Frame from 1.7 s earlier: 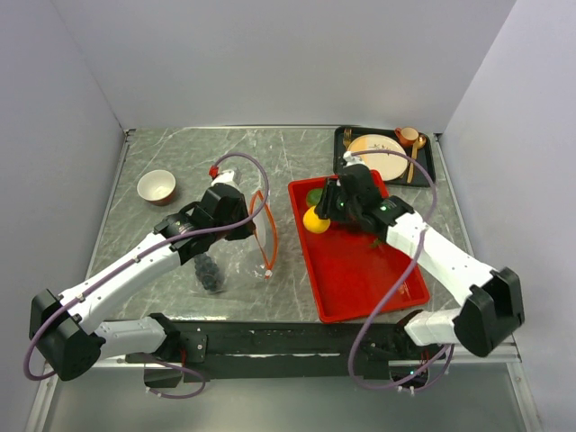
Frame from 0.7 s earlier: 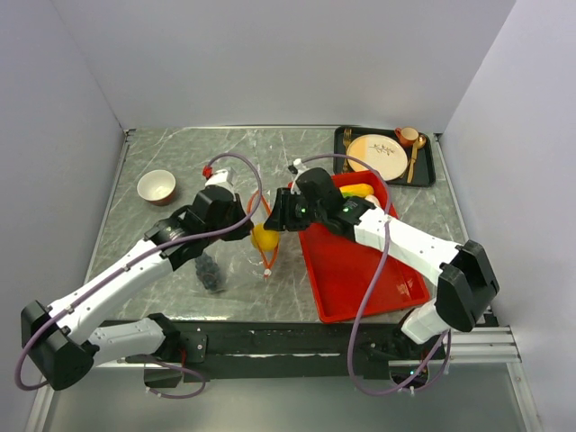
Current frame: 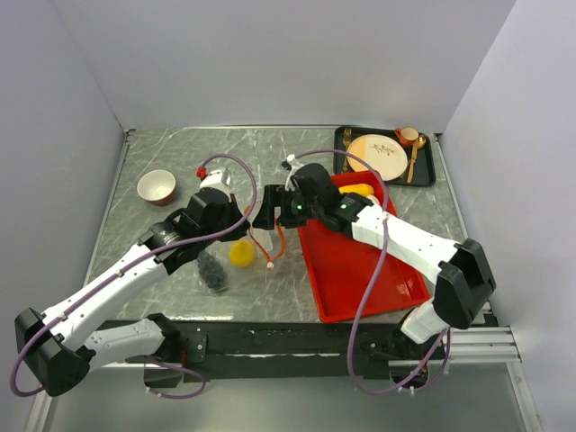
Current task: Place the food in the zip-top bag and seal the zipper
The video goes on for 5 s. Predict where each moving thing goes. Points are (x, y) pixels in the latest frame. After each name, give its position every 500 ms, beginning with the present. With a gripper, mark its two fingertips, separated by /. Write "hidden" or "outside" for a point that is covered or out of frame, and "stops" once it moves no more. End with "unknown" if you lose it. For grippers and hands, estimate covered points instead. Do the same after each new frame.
yellow lemon: (241, 253) (219, 245) stops
white radish with green leaves: (376, 219) (376, 219) (376, 219) (374, 216) (372, 214) (347, 208) (313, 211) (287, 225) (274, 231) (263, 229) (248, 246)
red apple: hidden (330, 215) (330, 215) (322, 219) (313, 224) (312, 224) hidden hidden (312, 224) stops
robot's right gripper: (254, 223)/(275, 221) (317, 198)/(342, 203) (357, 210)/(384, 218) (362, 218)/(383, 224) (361, 220)/(377, 225) (350, 205)/(366, 210) (307, 219)/(320, 218) (285, 243)/(297, 238) (269, 243)/(281, 242) (255, 234)/(267, 234) (249, 233)/(266, 232)

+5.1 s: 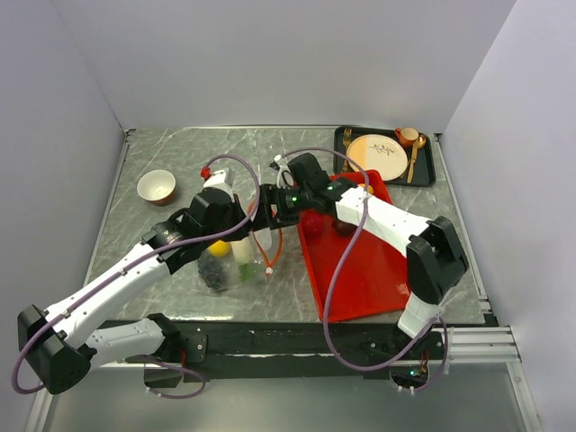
red apple: (312, 224) (312, 224) (312, 224) (312, 224) (313, 223) (317, 217) (313, 209) (290, 222) (268, 234) (262, 242) (257, 249)
robot's right gripper: (252, 228)/(269, 227) (309, 211)/(330, 215) (306, 219)/(327, 223) (306, 221)/(323, 224) (305, 222)/(321, 225) (312, 212)/(328, 215) (308, 207)/(323, 210) (283, 220)/(297, 221) (263, 233)/(278, 232) (258, 229)/(277, 228) (307, 198)/(331, 203)

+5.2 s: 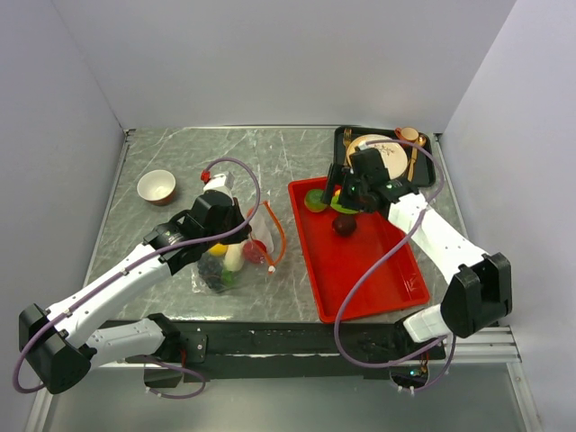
dark purple round fruit: (344, 225) (344, 225) (343, 225) (343, 224) (341, 222) (343, 221) (342, 220) (312, 219) (269, 227) (251, 229) (239, 228)
robot's right gripper: (323, 200)/(351, 206) (340, 224)/(367, 232) (332, 224)/(357, 232) (333, 227)/(353, 234) (332, 224)/(357, 233) (334, 222)/(355, 229) (334, 221)/(352, 227) (304, 219)/(320, 222) (257, 234)/(273, 233) (245, 235)/(266, 233) (277, 207)/(301, 209)

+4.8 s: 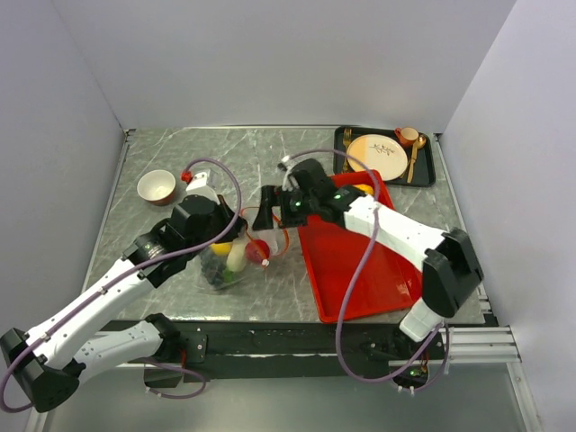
round green-orange citrus: hidden (316, 200) (316, 200) (318, 200) (319, 199) (318, 199) (320, 204) (316, 206) (286, 221) (265, 232) (252, 254)
robot's right gripper: (255, 226)/(278, 225) (318, 193)/(343, 201) (311, 189)/(336, 196) (310, 199)/(335, 203) (308, 200)/(332, 203) (310, 200)/(329, 203) (312, 205)/(331, 208) (314, 204)/(333, 207) (276, 224)/(294, 223) (259, 232)/(277, 230) (250, 240)/(271, 235)

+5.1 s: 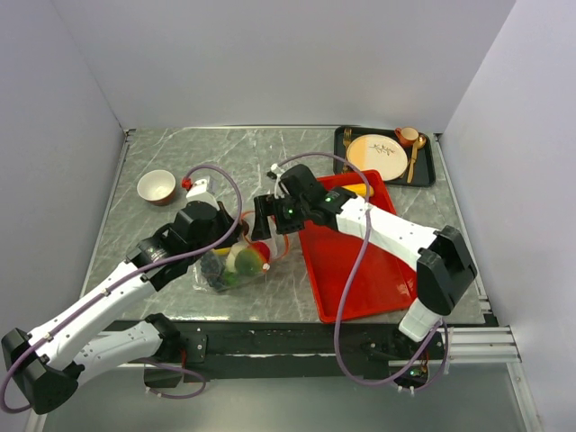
green starfruit: hidden (351, 208) (351, 208) (349, 208) (348, 208) (334, 211) (310, 214) (274, 224) (251, 241) (248, 245) (245, 243)
robot's left gripper: (241, 226)/(241, 226) (234, 224)/(235, 224) (236, 225)/(236, 225) (237, 225)/(237, 225) (238, 226)/(238, 226) (239, 225)/(239, 225) (240, 225)/(240, 225) (241, 226)/(241, 226) (239, 224)/(239, 224) (229, 221)/(229, 221) (224, 222)/(224, 222)
robot's right gripper: (253, 237)/(276, 232) (325, 200)/(351, 207) (350, 208)/(374, 220) (343, 199)/(365, 212) (344, 206)/(356, 213) (345, 204)/(356, 209) (302, 216)/(313, 218) (270, 224)/(280, 223) (245, 241)/(256, 239) (242, 236)/(262, 230) (329, 184)/(355, 193)

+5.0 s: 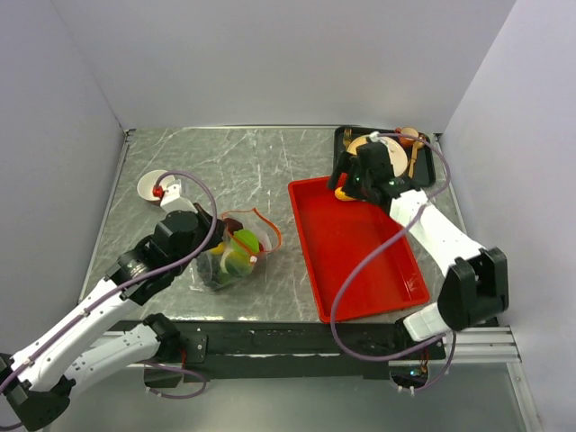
yellow corn cob: (355, 192) (355, 192) (354, 193) (348, 208) (326, 220) (326, 220) (324, 222) (323, 222) (320, 221) (313, 215) (292, 226)
robot's right gripper: (328, 184)/(354, 193) (341, 185)/(365, 199) (343, 187)/(364, 200) (340, 212)/(352, 218) (323, 230)/(345, 232) (314, 211)/(336, 214) (314, 217)/(335, 219) (319, 223)/(332, 224) (317, 222)/(329, 223) (313, 217)/(324, 219) (279, 235)/(288, 235)

